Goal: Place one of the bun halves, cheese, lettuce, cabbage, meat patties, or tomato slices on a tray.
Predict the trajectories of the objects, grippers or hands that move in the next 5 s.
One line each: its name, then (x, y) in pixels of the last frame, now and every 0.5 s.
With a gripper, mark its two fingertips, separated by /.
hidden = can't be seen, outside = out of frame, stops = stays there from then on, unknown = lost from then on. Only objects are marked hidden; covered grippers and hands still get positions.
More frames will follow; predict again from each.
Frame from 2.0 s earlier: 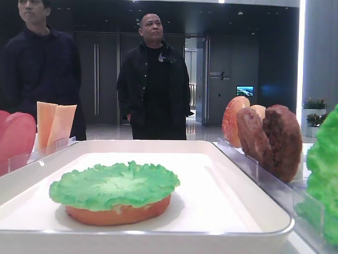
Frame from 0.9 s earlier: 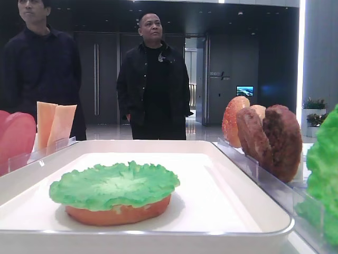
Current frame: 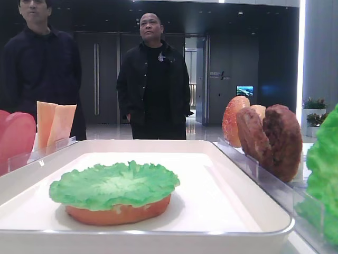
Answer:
black robot gripper: outside outside outside outside (9, 17)/(0, 17) (34, 42)/(0, 42) (50, 68)/(0, 68) (59, 95)/(1, 94) (58, 118)/(3, 115) (58, 132)/(5, 128) (46, 133)/(9, 130)

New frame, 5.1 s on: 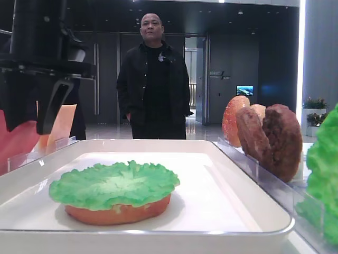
red tomato slice: (16, 147) (16, 147) (15, 146) (14, 146) (23, 129) (34, 108) (38, 88) (54, 80) (99, 93) (119, 111) (122, 125)
black robot gripper: (43, 133)/(11, 130) (33, 133)/(6, 131) (25, 132)/(5, 129) (19, 131)/(6, 127) (26, 112)/(14, 109) (34, 89)/(24, 87) (37, 66)/(27, 66) (49, 56)/(37, 59) (88, 68)/(73, 77) (105, 86)/(90, 98) (107, 102)/(93, 114)

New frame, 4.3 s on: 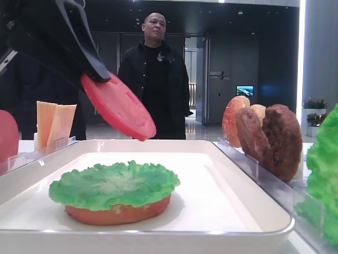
red tomato slice: (118, 105) (121, 120) (124, 134) (127, 149) (122, 156) (116, 163) (113, 171) (110, 179) stops
black robot gripper: (104, 80)/(89, 92) (106, 96)/(92, 108) (109, 112)/(94, 125) (111, 128)/(97, 142) (117, 125)/(85, 152) (123, 121)/(72, 162) (87, 105)/(37, 139) (50, 90)/(1, 114) outside outside outside

